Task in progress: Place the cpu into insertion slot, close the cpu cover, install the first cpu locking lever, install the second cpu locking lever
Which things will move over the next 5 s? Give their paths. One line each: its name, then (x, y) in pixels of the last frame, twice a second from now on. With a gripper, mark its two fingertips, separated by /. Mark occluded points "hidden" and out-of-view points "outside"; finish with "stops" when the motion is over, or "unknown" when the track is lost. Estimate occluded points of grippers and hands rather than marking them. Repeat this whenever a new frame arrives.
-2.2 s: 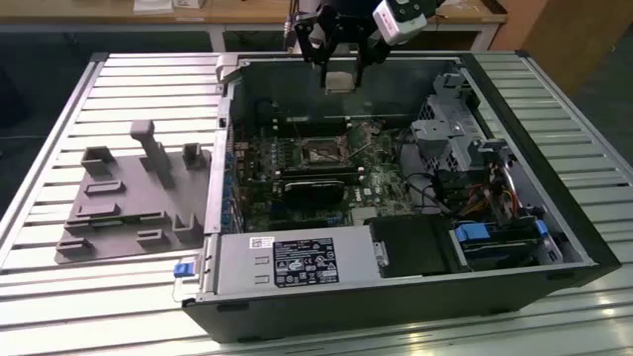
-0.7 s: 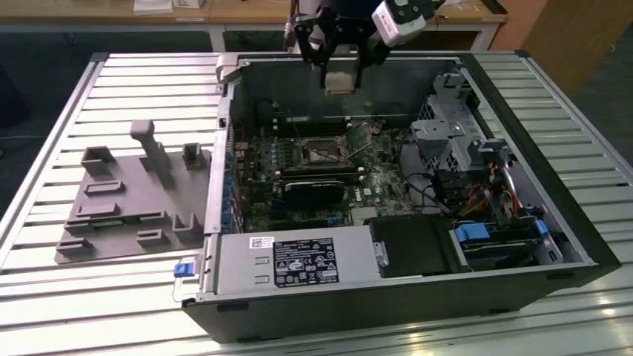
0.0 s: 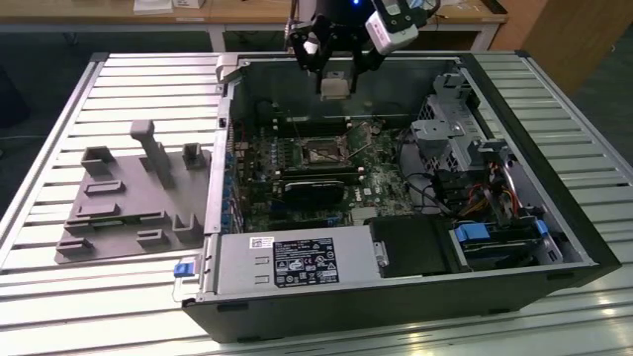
silver CPU chip: (335, 89) (332, 93) (330, 97) (329, 101) (329, 104) (330, 107) (330, 110) (330, 112) (330, 114) stops
gripper: (347, 99)/(320, 99) (344, 103)/(317, 104) (343, 107)/(316, 108) (342, 111)/(316, 111) (343, 114)/(316, 112) (343, 117)/(317, 113) (344, 120)/(318, 115) (344, 123)/(319, 116) (344, 125)/(320, 117) stops

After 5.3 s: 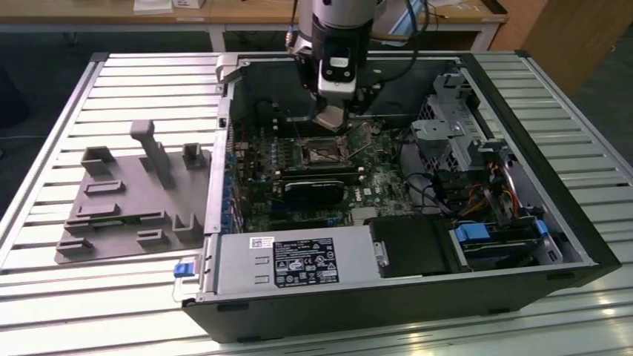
silver CPU chip: (330, 119) (330, 121) (330, 122) (330, 124) (330, 126) (330, 128) (330, 129) stops
gripper: (344, 131)/(323, 119) (344, 134)/(324, 121) (344, 137)/(326, 123) (343, 139)/(327, 124) (343, 141)/(328, 125) (342, 143)/(330, 127) (341, 146)/(331, 128) (341, 147)/(332, 129) (340, 149)/(334, 131) stops

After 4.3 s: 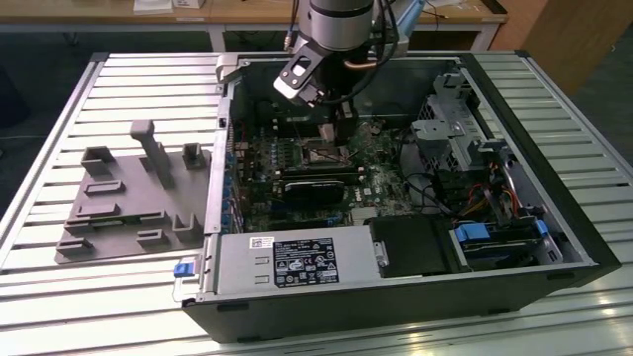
silver CPU chip: (330, 133) (330, 133) (330, 134) (329, 135) (329, 136) (328, 137) (328, 138) (327, 139) (326, 141) stops
gripper: (339, 150)/(334, 131) (338, 151)/(334, 133) (337, 152)/(333, 133) (336, 153)/(333, 134) (335, 153)/(332, 135) (333, 154)/(330, 136) (332, 154)/(329, 136) (331, 154)/(328, 137) (330, 156)/(327, 139) stops

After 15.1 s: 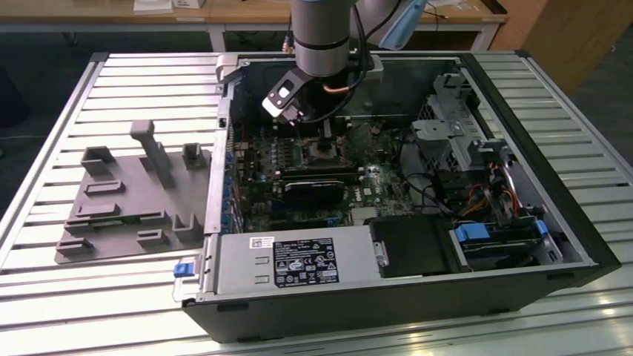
gripper: (325, 152)/(325, 152) (325, 152)/(325, 152) (325, 148)/(325, 148) (326, 143)/(326, 143) (327, 136)/(327, 136) (327, 134)/(327, 134) (327, 134)/(327, 134) (327, 134)/(327, 134) (327, 132)/(327, 132) (328, 132)/(328, 132) (333, 132)/(333, 132)

